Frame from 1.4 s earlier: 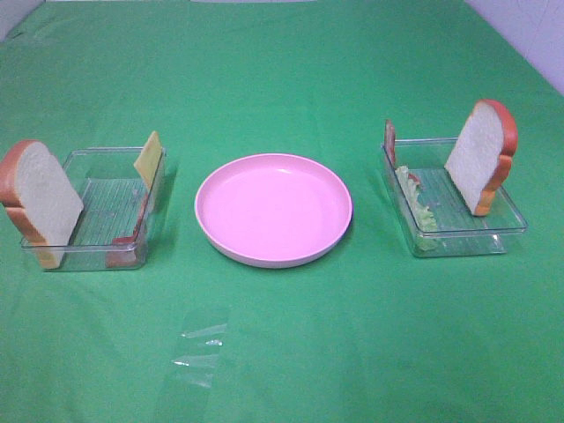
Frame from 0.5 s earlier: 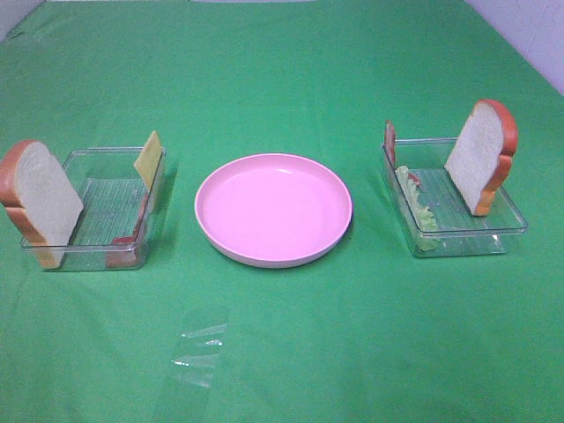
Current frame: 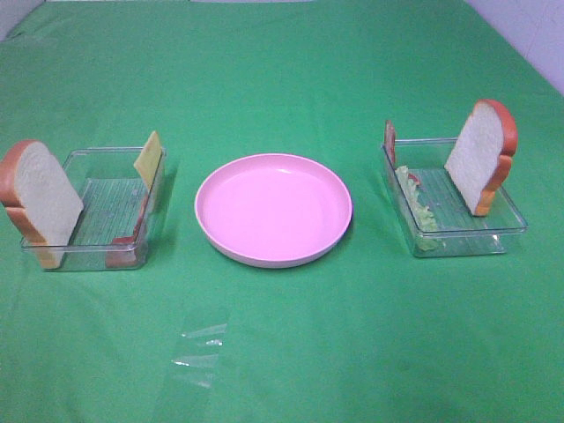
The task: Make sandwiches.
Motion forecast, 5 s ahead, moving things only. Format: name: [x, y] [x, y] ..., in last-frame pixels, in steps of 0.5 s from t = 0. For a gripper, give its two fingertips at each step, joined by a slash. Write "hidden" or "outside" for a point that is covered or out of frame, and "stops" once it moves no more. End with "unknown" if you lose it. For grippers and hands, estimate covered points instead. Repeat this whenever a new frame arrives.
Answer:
white bread slice: [481, 157] [481, 157] [481, 157] [481, 157] [481, 157] [481, 157] [479, 157] [476, 158] [485, 135] [451, 83] [390, 57]
right gripper: outside outside [466, 106]/[538, 109] [461, 120]/[530, 123] [453, 145]/[516, 145] [459, 147]/[513, 145] [467, 147]/[508, 143] [475, 148]/[503, 141] [488, 125]/[513, 117] [461, 63]/[487, 62] [405, 36]/[429, 40]

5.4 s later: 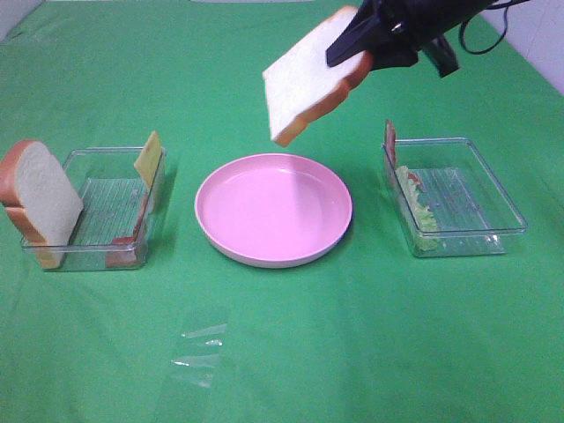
white bread slice: [316, 76] [262, 137] [256, 174] [266, 192] [280, 203] [285, 208] stops
right gripper: [329, 65]/[352, 70] [269, 126]/[291, 132] [261, 163]/[281, 169] [262, 172]/[293, 183] [279, 169]/[330, 184] [308, 175]/[369, 183] [344, 187]/[407, 184] [371, 199]/[434, 187] [379, 204]/[425, 195] [384, 204]/[425, 196] [399, 202]/[421, 196]

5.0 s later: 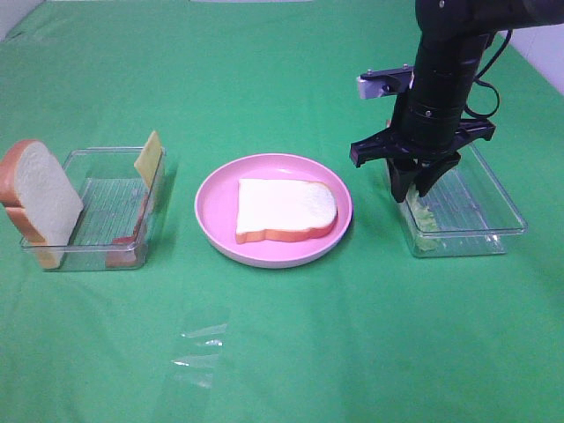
green lettuce leaf: [417, 208] [417, 205] [414, 167] [307, 130] [237, 151] [240, 192] [266, 198] [278, 196] [280, 199] [282, 202] [283, 204]
right gripper: [399, 202]/[421, 196] [407, 197]/[412, 195] [417, 156]/[421, 154] [312, 116]/[317, 117] [243, 135]/[248, 138] [251, 179]/[255, 181] [283, 189]/[288, 191] [308, 170]/[324, 172] [329, 135]/[369, 137] [350, 100]/[414, 102] [360, 95]/[429, 98]

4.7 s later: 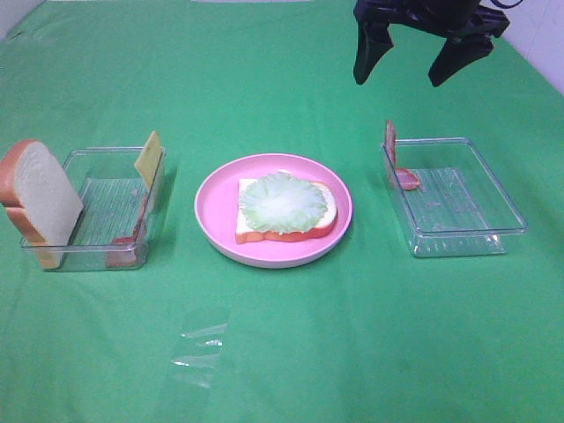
bacon strip: [397, 160] [397, 160] [397, 160] [397, 160] [397, 160] [397, 160] [399, 160] [356, 143] [284, 114] [228, 121] [244, 171]
right gripper: [360, 84]/[434, 85] [360, 105]/[424, 108] [360, 127]/[413, 131] [363, 141]/[405, 146] [369, 142]/[401, 145] [376, 142]/[398, 144] [388, 141]/[397, 141] [352, 120]/[357, 121] [285, 87]/[290, 89] [229, 92]/[235, 96] [249, 148]/[254, 151]

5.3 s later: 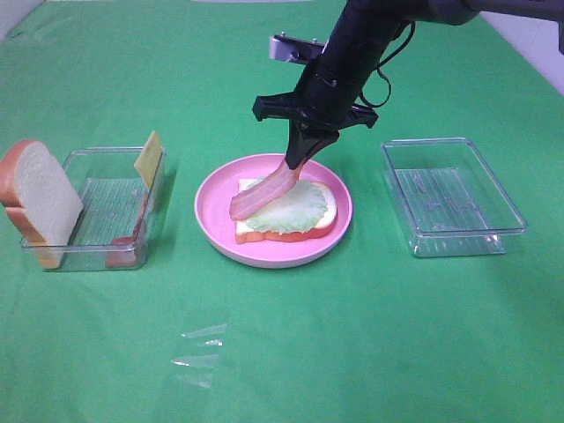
bacon strip: [270, 189] [280, 195] [286, 198] stops
right gripper: [289, 167]/[293, 168] [282, 171]/[322, 168] [287, 143]/[351, 137] [345, 91]/[414, 86] [419, 98]/[494, 96] [508, 146]/[548, 143] outside outside outside outside outside

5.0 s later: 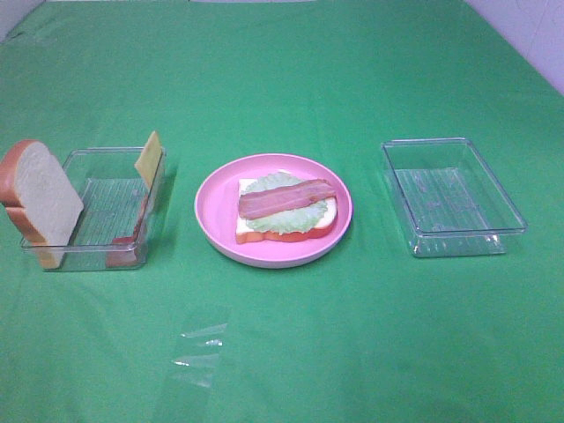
left gripper: outside outside outside outside outside outside [41, 160]/[138, 177] [66, 203]/[158, 223] [82, 212]/[168, 233] [96, 219]/[176, 240] [107, 221]/[165, 237]

